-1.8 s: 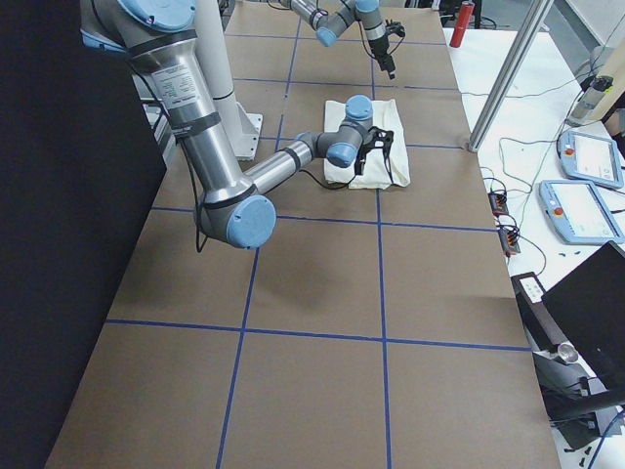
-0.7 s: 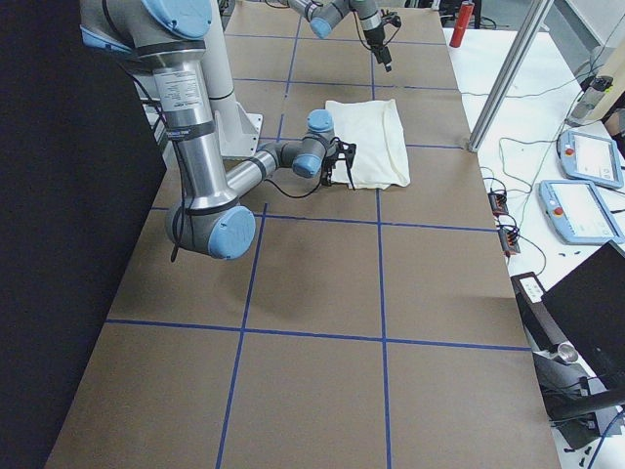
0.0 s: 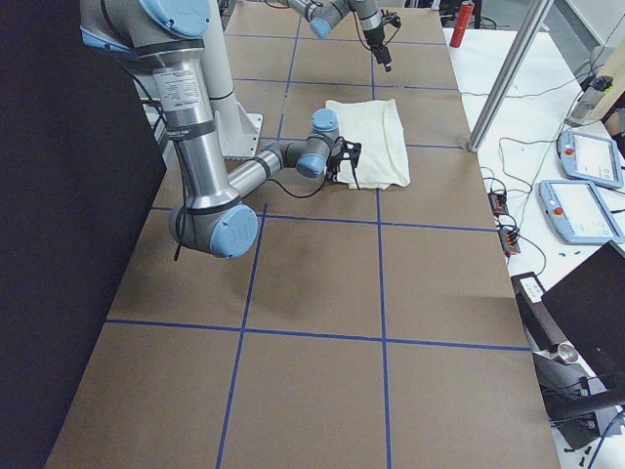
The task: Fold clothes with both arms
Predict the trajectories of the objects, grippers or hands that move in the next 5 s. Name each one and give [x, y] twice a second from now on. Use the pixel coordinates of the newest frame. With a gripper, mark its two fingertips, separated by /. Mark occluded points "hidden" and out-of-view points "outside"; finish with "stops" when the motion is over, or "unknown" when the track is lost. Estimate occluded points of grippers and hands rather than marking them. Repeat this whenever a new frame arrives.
white cloth garment: [367, 144] [367, 144] [355, 150] [336, 160] [316, 169] [310, 173] [310, 173] [310, 173] [310, 173] [316, 167] [325, 159]
robot's left gripper: [380, 64]/[388, 72] [380, 64]/[388, 72] [380, 64]/[388, 72] [378, 66]/[386, 74] [374, 70]/[382, 77] [345, 85]/[353, 92] [305, 110]/[315, 117] [301, 115]/[311, 122] [300, 119]/[308, 125] [302, 121]/[306, 125] [312, 118]/[312, 118]
robot's right gripper: [338, 172]/[335, 183] [336, 177]/[335, 178] [311, 177]/[311, 177] [266, 186]/[266, 186] [247, 179]/[245, 186] [273, 152]/[269, 173] [301, 138]/[297, 161] stops

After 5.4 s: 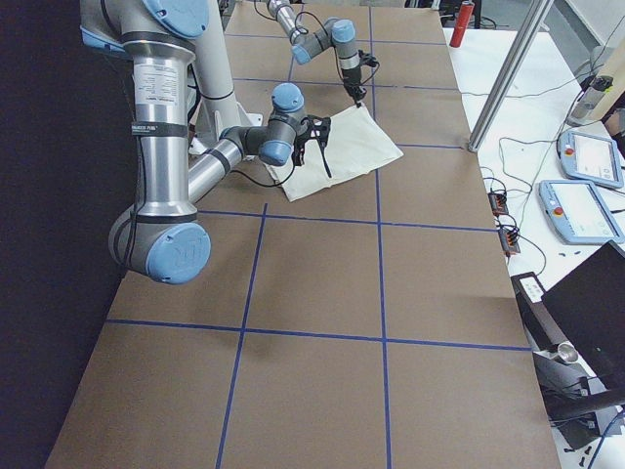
white cloth garment: [332, 152] [343, 149] [354, 145] [358, 144] stops
robot's left gripper: [351, 107]/[351, 108] [392, 110]/[392, 110] [407, 114]/[407, 114] [406, 106]/[412, 111] [379, 89]/[387, 95] [335, 87]/[344, 92] [307, 104]/[319, 108] [295, 111]/[306, 116] [296, 113]/[305, 118] [297, 115]/[304, 118] [300, 116]/[300, 116]
robot's right gripper: [306, 139]/[302, 162] [309, 142]/[304, 165] [310, 143]/[306, 166] [312, 141]/[307, 164] [315, 143]/[310, 166] stops

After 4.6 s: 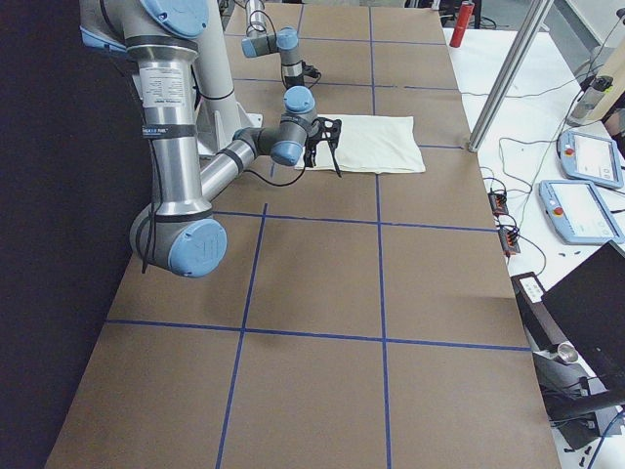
robot's right gripper: [318, 141]/[314, 164] [318, 142]/[314, 164] [315, 139]/[305, 159] [306, 137]/[293, 152] [308, 142]/[294, 156] [304, 149]/[290, 162] [303, 150]/[289, 164] [304, 152]/[292, 163] [304, 154]/[298, 160] [302, 156]/[302, 156] [302, 151]/[302, 152]

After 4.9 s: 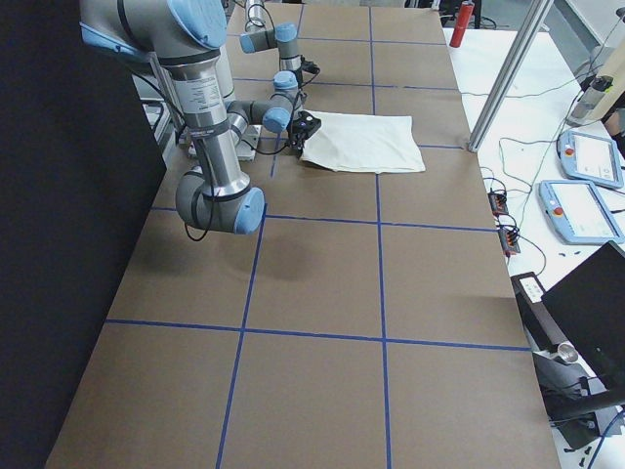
white cloth garment: [360, 142] [349, 141] [338, 140] [332, 141] [341, 143] [348, 143] [355, 142] [362, 142] [364, 140] [366, 138] [368, 136]
robot's left gripper: [299, 114]/[299, 114] [293, 106]/[294, 106] [276, 99]/[276, 99] [275, 98]/[275, 98] [314, 99]/[314, 99] [348, 102]/[348, 102] [364, 108]/[364, 108] [372, 105]/[373, 105] [374, 105]/[374, 105] [380, 101]/[380, 102] [375, 97]/[380, 102]
robot's right gripper: [303, 152]/[302, 152] [294, 148]/[294, 148] [273, 135]/[273, 135] [283, 134]/[282, 134] [313, 136]/[313, 137] [350, 142]/[349, 142] [371, 147]/[371, 147] [377, 148]/[377, 148] [381, 143]/[380, 144] [395, 132]/[383, 146] [402, 129]/[389, 145]

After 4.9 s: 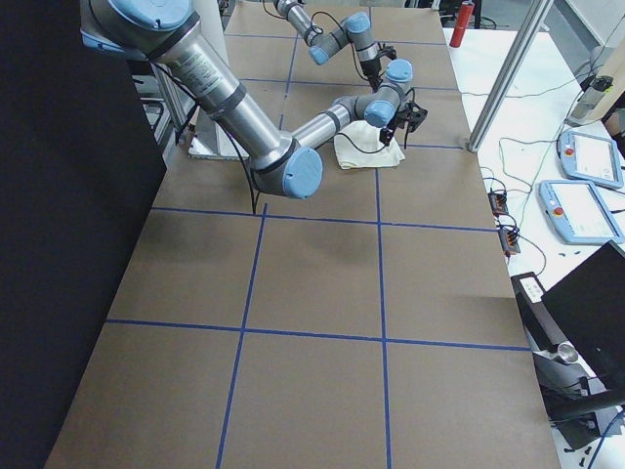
robot's left gripper: [378, 98]/[382, 103] [367, 98]/[373, 100] [362, 105]/[369, 104] [354, 112]/[361, 110] [340, 116]/[345, 114] [325, 114]/[328, 111] [309, 116]/[312, 113] [321, 92]/[323, 89] [350, 49]/[348, 52] outside/[366, 7] outside
robot's right gripper: [401, 129]/[388, 145] [405, 135]/[392, 153] [409, 142]/[396, 161] [409, 141]/[396, 160] [408, 141]/[395, 160] [408, 141]/[395, 160] [409, 139]/[396, 158] [406, 138]/[395, 159] [401, 169]/[398, 192] [388, 228]/[392, 256] [355, 280]/[361, 313]

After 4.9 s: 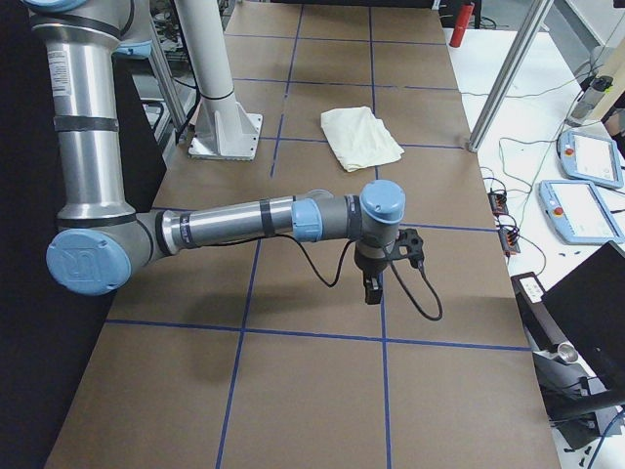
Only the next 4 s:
robot's right gripper: [362, 271]/[368, 304] [339, 294]/[343, 329] [335, 296]/[338, 331] [334, 298]/[336, 333] [334, 298]/[335, 334] [334, 298]/[335, 334] [334, 299]/[334, 335] [330, 305]/[329, 341] [328, 307]/[327, 343]

